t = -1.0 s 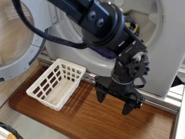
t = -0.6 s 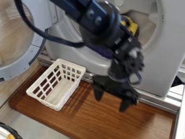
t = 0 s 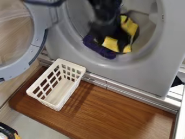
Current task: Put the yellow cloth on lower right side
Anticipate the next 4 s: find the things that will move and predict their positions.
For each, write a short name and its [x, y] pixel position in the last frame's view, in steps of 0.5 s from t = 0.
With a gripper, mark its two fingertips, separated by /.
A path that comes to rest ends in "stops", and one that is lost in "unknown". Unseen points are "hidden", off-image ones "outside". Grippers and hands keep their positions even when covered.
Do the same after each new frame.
yellow cloth: [117, 36] [117, 36] [117, 37] [118, 36] [119, 32] [131, 93] [150, 117] [153, 120] [150, 121]
black robot gripper: [100, 44]/[121, 52] [104, 28]/[123, 38] [103, 38]/[119, 48] [105, 39]/[115, 45] [109, 37]/[114, 40] [129, 92]/[134, 97] [148, 117]/[154, 122] [148, 116]/[160, 124] [143, 113]/[165, 126]

